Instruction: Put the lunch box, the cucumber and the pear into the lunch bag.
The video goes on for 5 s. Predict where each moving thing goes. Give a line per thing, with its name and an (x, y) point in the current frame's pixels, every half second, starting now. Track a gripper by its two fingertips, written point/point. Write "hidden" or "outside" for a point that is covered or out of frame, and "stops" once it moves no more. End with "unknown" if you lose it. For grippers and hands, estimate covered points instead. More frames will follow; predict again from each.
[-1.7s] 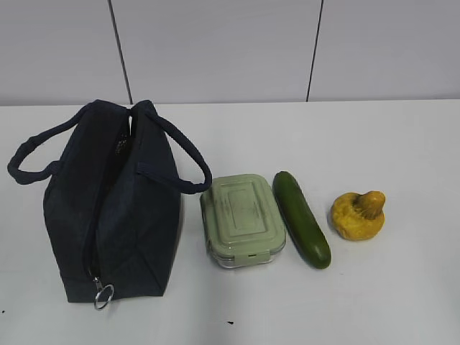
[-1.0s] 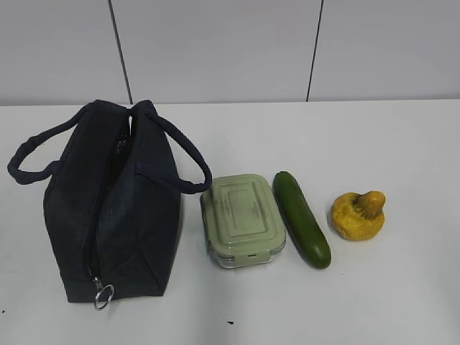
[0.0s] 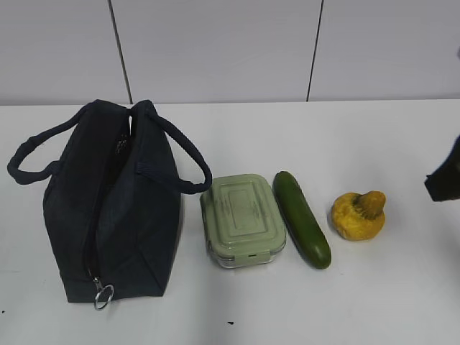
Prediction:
yellow pear: (358, 216) (358, 216) (358, 216) (358, 216) (355, 202) (351, 184) (345, 165) (332, 145) (311, 125) (279, 107) (232, 85)
robot's left gripper: outside outside outside outside outside outside outside outside outside (1, 187)/(21, 185) (42, 208)/(62, 205)
robot's right gripper: (433, 192)/outside (369, 185)/(399, 180) (363, 204)/(392, 200) (359, 206)/(385, 202) (361, 211)/(377, 209) (361, 201)/(377, 199) (346, 152)/(361, 152) (343, 134)/(358, 134) (320, 113)/(334, 116) (291, 94)/(304, 100) (260, 76)/(271, 85)

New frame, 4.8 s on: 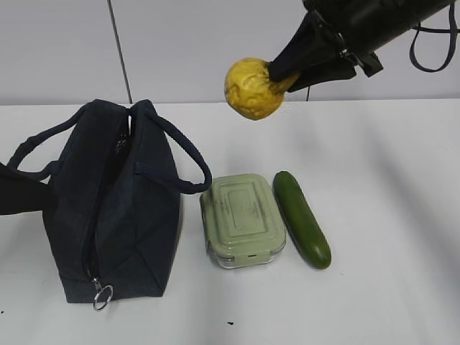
yellow pear: (257, 88) (181, 77) (105, 65) (115, 116) (135, 137) hidden hidden hidden hidden hidden hidden
navy lunch bag: (112, 203) (114, 202) (115, 201) (118, 200) stops
robot's left gripper: (26, 202)/(46, 198) (68, 215)/(75, 215) (75, 207)/(76, 207) stops
robot's right gripper: (272, 75)/(284, 84) (209, 88)/(222, 96) (116, 50)/(132, 60) (134, 114)/(148, 119) (149, 122)/(166, 125) (138, 107)/(160, 113) (200, 94)/(222, 96) (295, 151)/(321, 144) (286, 198)/(313, 188) (286, 222)/(313, 213) (296, 226)/(317, 217)

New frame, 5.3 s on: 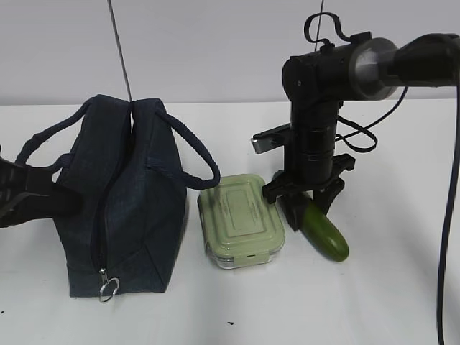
green cucumber: (310, 217) (304, 142) (253, 96) (130, 76) (137, 125) (154, 167) hidden hidden hidden hidden hidden
navy lunch bag: (119, 198) (119, 198) (119, 198) (120, 198) (125, 196) stops
robot's right gripper: (297, 225)/(318, 216) (293, 158)/(315, 148) (231, 92)/(256, 93) (102, 59)/(129, 72) (108, 137)/(133, 145) (132, 155)/(158, 160) (103, 163)/(134, 175) (99, 141)/(133, 157) (117, 83)/(150, 89) (228, 49)/(258, 39) (306, 94)/(337, 84)

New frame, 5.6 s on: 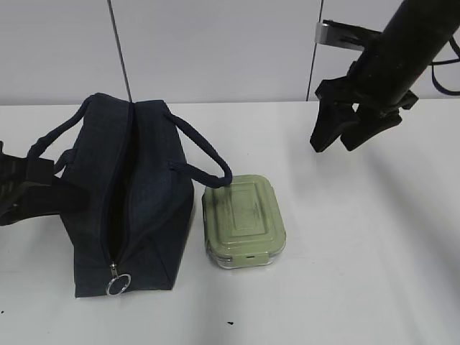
lunch box with green lid: (244, 221) (244, 221) (244, 221) (244, 221) (244, 221) (244, 221) (244, 221) (240, 222) (240, 221) (258, 214) (266, 207)
robot's right gripper: (317, 147)/(344, 147) (294, 186)/(313, 191) (272, 204)/(288, 214) (271, 206)/(287, 215) (269, 201)/(287, 212) (266, 208)/(287, 220) (256, 213)/(277, 227) (252, 214)/(267, 223) (253, 214)/(266, 222) (275, 204)/(287, 213) (280, 200)/(291, 209)

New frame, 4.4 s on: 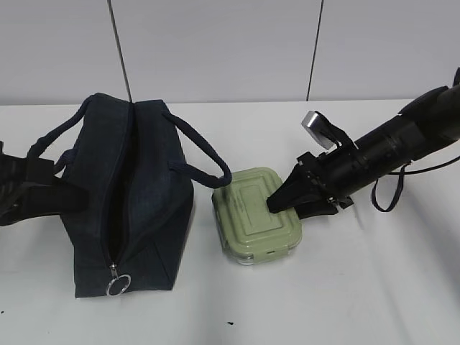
lunch box with green lid: (257, 215) (265, 209) (270, 201) (276, 194) (276, 164) (274, 118) (237, 78) (153, 79) (143, 110) (139, 143) (172, 185)
navy lunch bag: (126, 196) (126, 196) (126, 196) (126, 196) (126, 196) (126, 196) (126, 196) (127, 197) (128, 201) (130, 205) (137, 201)
robot's right gripper: (272, 206)/(284, 214) (280, 200)/(291, 209) (280, 200)/(291, 208) (291, 189)/(302, 198) (291, 162)/(303, 172) (292, 107)/(303, 119) (259, 70)/(270, 86) (170, 69)/(184, 90) (144, 93)/(162, 110) (163, 134)/(180, 147) (192, 172)/(211, 177)

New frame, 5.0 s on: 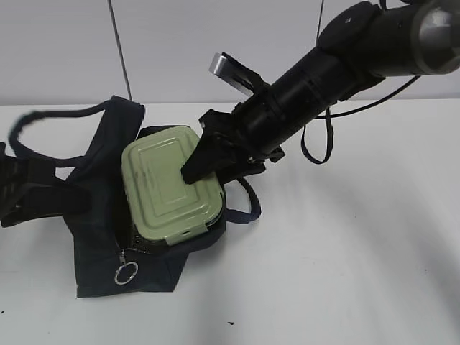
lunch box with green lid: (172, 185) (164, 175) (155, 177) (137, 183) (136, 190) (135, 198) (135, 201) (135, 201) (135, 201) (146, 189) (175, 179)
navy lunch bag: (137, 201) (136, 198) (137, 196) (135, 197) (134, 198) (133, 198) (133, 198) (132, 198) (132, 198) (144, 187) (174, 176)
robot's left gripper: (86, 202)/(86, 202) (86, 202)/(86, 202) (89, 201)/(89, 201) (90, 202)/(90, 202) (90, 203)/(90, 203) (90, 203)/(90, 203) (90, 203)/(90, 203) (90, 203)/(90, 203) (90, 203)/(90, 203) (93, 196)/(93, 196) (127, 155)/(127, 155)
robot's right gripper: (191, 172)/(210, 177) (179, 163)/(199, 167) (165, 167)/(186, 171) (132, 170)/(154, 174) (116, 157)/(150, 165) (133, 116)/(168, 116) (168, 110)/(200, 106) (175, 140)/(197, 136) (179, 139)/(181, 138) (185, 136)/(185, 136) (233, 97)/(233, 97)

